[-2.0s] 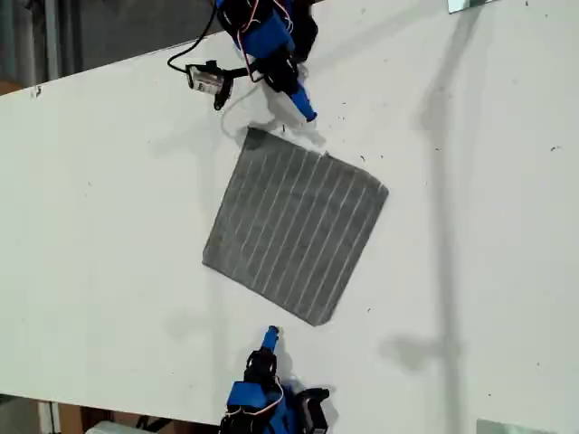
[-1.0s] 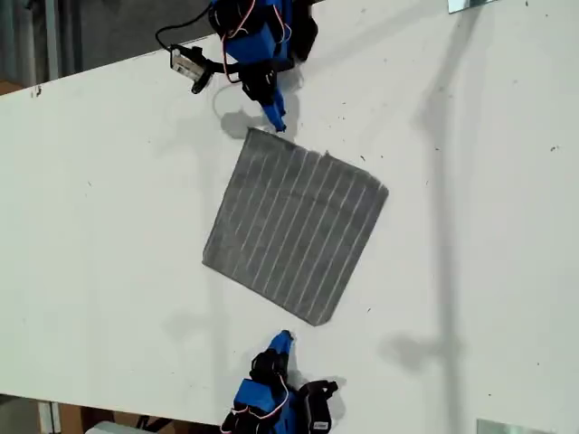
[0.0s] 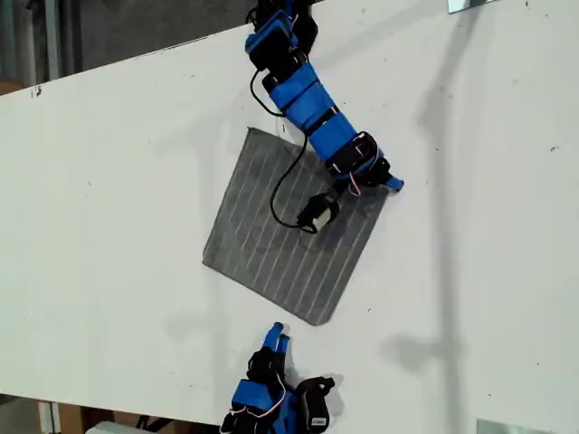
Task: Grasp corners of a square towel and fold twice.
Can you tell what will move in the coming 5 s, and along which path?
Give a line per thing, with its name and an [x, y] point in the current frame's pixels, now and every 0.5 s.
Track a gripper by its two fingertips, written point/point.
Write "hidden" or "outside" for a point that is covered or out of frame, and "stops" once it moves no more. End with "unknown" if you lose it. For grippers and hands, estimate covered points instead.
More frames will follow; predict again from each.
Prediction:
robot's left gripper: [284, 327]/[287, 334] [284, 327]/[286, 334] [283, 327]/[285, 334] [283, 327]/[285, 334] [283, 327]/[285, 334] [279, 334]/[281, 342] [304, 333]/[304, 344] [316, 327]/[313, 342] [326, 310]/[324, 320] [334, 300]/[334, 300] [321, 295]/[321, 296]
robot's right gripper: [367, 165]/[392, 184] [370, 167]/[399, 183] [354, 188]/[379, 206] [362, 180]/[388, 198] [375, 180]/[384, 186] [377, 179]/[378, 180] [376, 178]/[377, 178] [377, 177]/[378, 178] [377, 177]/[378, 178] [378, 172]/[379, 172] [364, 156]/[364, 157]

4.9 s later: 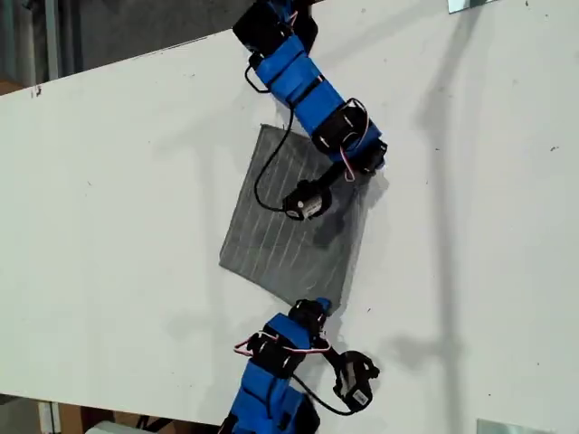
gray striped towel: [298, 214] [286, 213] [274, 212] [265, 210] [270, 207] [269, 200] [268, 196] [268, 201] [267, 205] stops
robot's left gripper: [328, 298]/[328, 299] [285, 285]/[284, 286] [235, 275]/[235, 275] [213, 264]/[213, 265] [216, 242]/[216, 242] [214, 240]/[214, 241] [223, 249]/[223, 250] [228, 251]/[228, 252] [232, 256]/[232, 257] [237, 263]/[234, 272] [232, 266]/[227, 281]
robot's right gripper: [371, 159]/[371, 159] [323, 152]/[323, 152] [275, 146]/[275, 146] [271, 142]/[271, 142] [276, 144]/[276, 144] [263, 129]/[263, 130] [269, 123]/[269, 124] [280, 138]/[280, 138] [288, 146]/[288, 146] [293, 148]/[295, 160] [291, 144]/[296, 167]

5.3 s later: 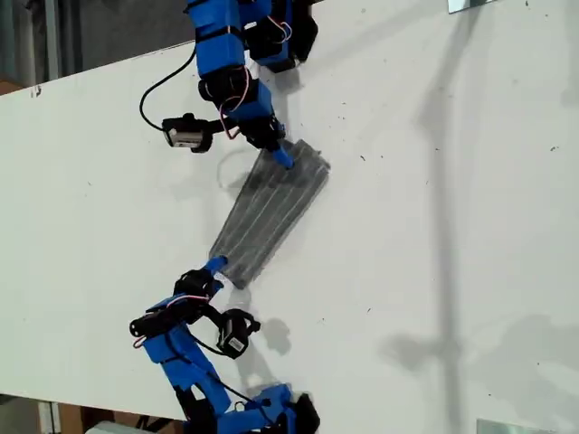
gray striped towel: [269, 208] [269, 208] [269, 208] [265, 210] [249, 217] [236, 221] [236, 221] [235, 214] [236, 185] [236, 179] [234, 174]
robot's left gripper: [222, 272]/[217, 286] [215, 282]/[211, 297] [217, 281]/[213, 296] [222, 280]/[217, 295] [224, 279]/[219, 294] [225, 279]/[220, 294] [227, 278]/[223, 293] [228, 278]/[223, 292] [227, 282]/[224, 297] [222, 337]/[228, 350] [241, 339]/[249, 349]
robot's right gripper: [280, 137]/[285, 161] [290, 138]/[294, 160] [300, 128]/[306, 152] [293, 127]/[301, 150] [266, 128]/[273, 150] [238, 128]/[242, 152] [245, 133]/[250, 157] [247, 139]/[247, 142] [252, 114]/[252, 114] [249, 108]/[249, 109] [237, 114]/[237, 115]

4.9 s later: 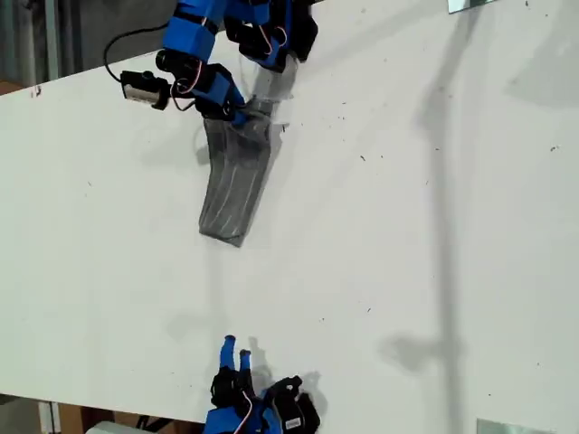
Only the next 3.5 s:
gray striped towel: [234, 171] [230, 189] [229, 200] [228, 211] stops
robot's left gripper: [239, 340]/[247, 350] [254, 334]/[261, 344] [258, 329]/[265, 340] [257, 330]/[264, 339] stops
robot's right gripper: [241, 110]/[241, 111] [215, 155]/[215, 155] [211, 196]/[211, 197] [203, 214]/[209, 231] [187, 176]/[189, 199] [273, 132]/[268, 151] [282, 111]/[279, 128] [282, 111]/[279, 127]

